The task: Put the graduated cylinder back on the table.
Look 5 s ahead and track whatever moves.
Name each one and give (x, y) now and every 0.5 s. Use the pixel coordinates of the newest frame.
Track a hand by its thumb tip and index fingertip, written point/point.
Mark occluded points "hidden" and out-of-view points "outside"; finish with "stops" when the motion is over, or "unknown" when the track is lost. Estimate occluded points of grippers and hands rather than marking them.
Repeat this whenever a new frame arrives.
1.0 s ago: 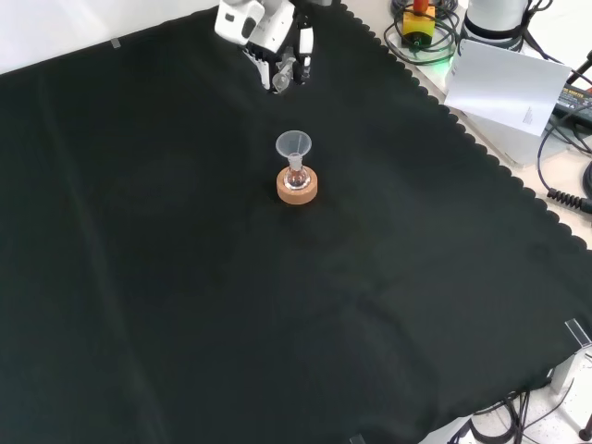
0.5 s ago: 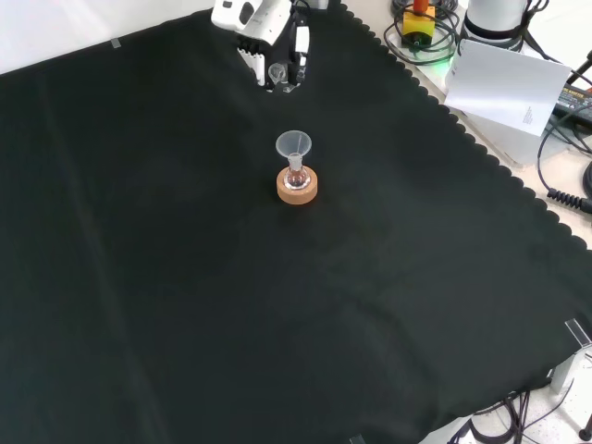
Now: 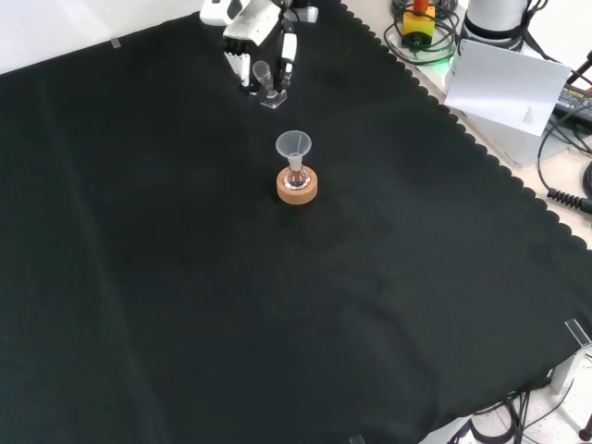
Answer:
clear graduated cylinder: (268, 86) (250, 94) (237, 102) (229, 112) (226, 118) (226, 122) (228, 125) (229, 127) (229, 125) (228, 124) (224, 126)
five-fingered robot hand: (280, 89)/(253, 92) (262, 97)/(237, 99) (250, 107)/(225, 106) (240, 118)/(216, 115) (236, 125)/(213, 120) (236, 129)/(214, 123) (238, 131)/(216, 126) (240, 132)/(217, 128) (240, 130)/(215, 125) (239, 128)/(211, 124) (235, 127)/(203, 124)

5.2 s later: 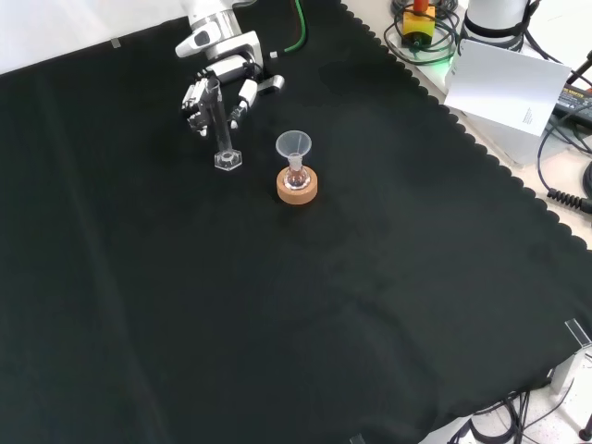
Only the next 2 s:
five-fingered robot hand: (233, 126)/(198, 124) (236, 114)/(187, 111) (240, 98)/(179, 94) (251, 65)/(184, 57) (265, 30)/(192, 17)

